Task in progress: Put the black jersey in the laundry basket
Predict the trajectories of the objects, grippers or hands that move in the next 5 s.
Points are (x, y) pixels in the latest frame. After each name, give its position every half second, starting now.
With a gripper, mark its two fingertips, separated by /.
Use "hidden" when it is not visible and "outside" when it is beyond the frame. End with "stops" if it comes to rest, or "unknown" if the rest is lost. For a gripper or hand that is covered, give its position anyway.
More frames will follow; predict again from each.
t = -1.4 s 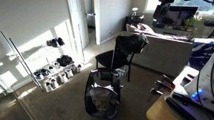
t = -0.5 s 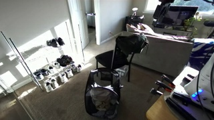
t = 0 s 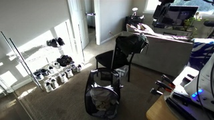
gripper: (159, 23)/(154, 26) (159, 23)/(154, 26) (158, 23)/(149, 25) (152, 24)/(142, 24) (146, 26)/(136, 25) (146, 26)/(136, 26) (144, 30)/(134, 30) (142, 37)/(132, 37) (139, 37)/(130, 36) (139, 38)/(131, 36) (139, 40)/(131, 38)

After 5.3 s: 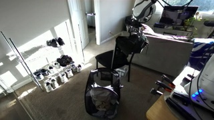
black jersey: (131, 45) (131, 45) (131, 45) (131, 45) (131, 45) (131, 45) (131, 45) (131, 44) (130, 42) (131, 39) (131, 35)
gripper: (138, 39)/(131, 37) (139, 39)/(132, 36) (139, 38)/(133, 35) (137, 38)/(132, 34) (135, 39)/(132, 36) (134, 38)/(133, 38) (134, 38)/(133, 38) (132, 35)/(132, 35) (134, 28)/(133, 28) (134, 25)/(134, 25) (140, 16)/(139, 16)

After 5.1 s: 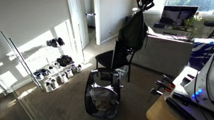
black jersey: (132, 34) (128, 33) (124, 33) (122, 40) (122, 45) (121, 51) (119, 48) (108, 49) (98, 58) (97, 59) (103, 56)
gripper: (140, 14)/(140, 14) (136, 8)/(135, 8) (125, 5)/(124, 5) (115, 16)/(115, 16) (117, 25)/(116, 25) (118, 26)/(117, 26) (113, 22)/(112, 22) (91, 14)/(91, 14) (87, 11)/(87, 11) (87, 7)/(86, 7) (101, 5)/(100, 5)

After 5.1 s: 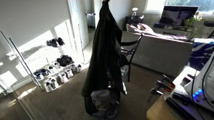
black jersey: (105, 55) (106, 56) (113, 50) (125, 36) (127, 30) (122, 26) (116, 25) (112, 29) (108, 30) (105, 30) (103, 32)
gripper: (104, 5)/(104, 5) (111, 12)/(110, 12) (112, 0)/(112, 0) outside outside outside outside outside outside outside outside

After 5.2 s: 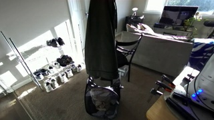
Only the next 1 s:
black jersey: (102, 33) (103, 32) (104, 70)

